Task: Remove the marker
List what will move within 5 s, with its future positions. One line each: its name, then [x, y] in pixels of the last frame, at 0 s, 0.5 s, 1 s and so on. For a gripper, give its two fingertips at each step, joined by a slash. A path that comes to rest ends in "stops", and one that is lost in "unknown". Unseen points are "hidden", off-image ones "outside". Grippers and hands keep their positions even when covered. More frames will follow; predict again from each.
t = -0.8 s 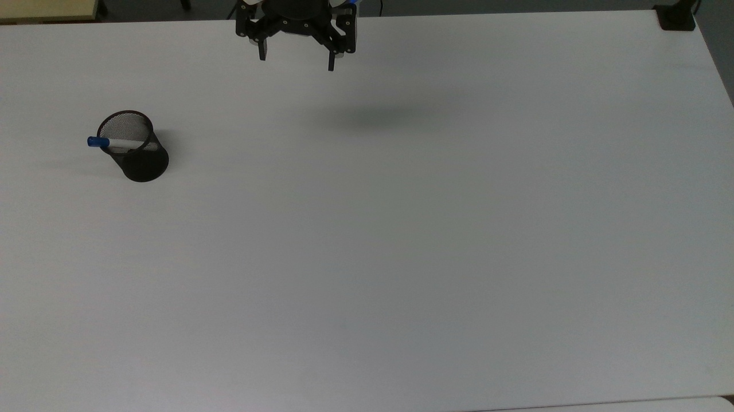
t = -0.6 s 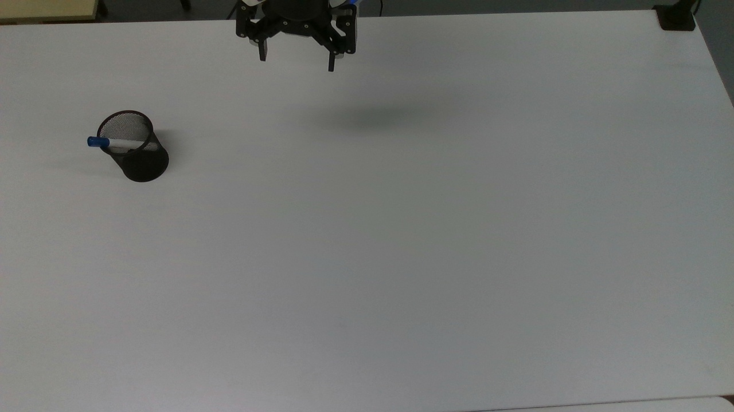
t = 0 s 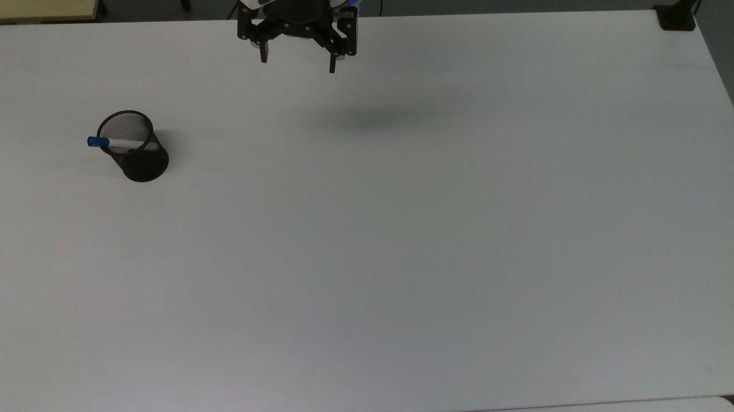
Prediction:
white marker with blue cap: [122, 144] [122, 144] [122, 144] [122, 144] [122, 144] [122, 144] [122, 144] [118, 145] [113, 145] [115, 137] [120, 106]
black mesh pen cup: [133, 147] [133, 147] [133, 147] [133, 147] [133, 147] [133, 147] [133, 147] [125, 147] [113, 147] [122, 146] [125, 143]
gripper: [268, 57]/[330, 66] [248, 67]/[310, 77] [149, 83]/[211, 93] [72, 96]/[130, 109] [58, 114]/[108, 125] [73, 133]/[119, 141] [86, 146]/[109, 151] [90, 148]/[108, 151] [97, 150]/[107, 152] [95, 148]/[105, 150] [99, 102]/[110, 104]

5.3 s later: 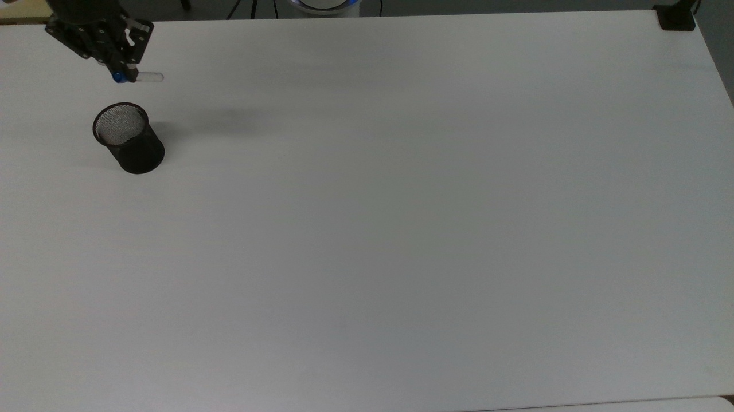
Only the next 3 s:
white marker with blue cap: [139, 77] [198, 102] [233, 134] [231, 154] stops
gripper: [120, 77]/[132, 78] [184, 113]/[194, 112] [225, 148]/[235, 148] [223, 164]/[254, 161] [241, 129]/[299, 131] [263, 49]/[327, 56] unknown

